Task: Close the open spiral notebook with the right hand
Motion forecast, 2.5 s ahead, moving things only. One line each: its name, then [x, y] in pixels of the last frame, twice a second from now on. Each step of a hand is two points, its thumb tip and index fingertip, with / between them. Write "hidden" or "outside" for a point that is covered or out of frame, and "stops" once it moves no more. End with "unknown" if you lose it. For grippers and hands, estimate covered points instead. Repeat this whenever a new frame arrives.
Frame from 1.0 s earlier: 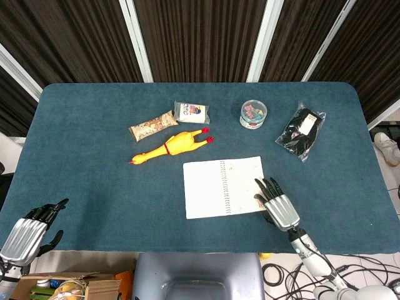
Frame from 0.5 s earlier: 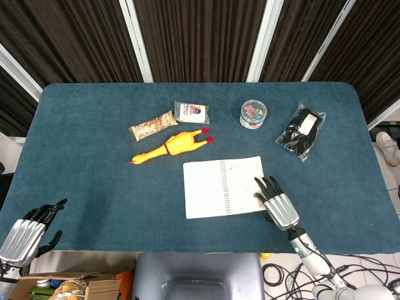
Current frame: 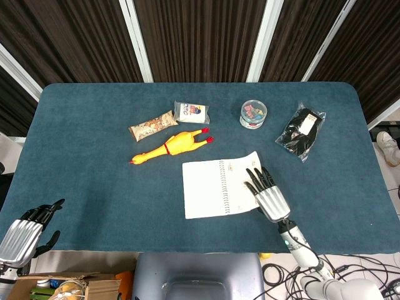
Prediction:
tan spiral notebook: [223, 186] [214, 185] [206, 185] [203, 187] stops
right robot hand: [253, 202]/[244, 182] [239, 202]/[229, 181] [221, 200]/[209, 179] [211, 200]/[197, 178] [220, 197]/[207, 173] [275, 199]/[274, 169]

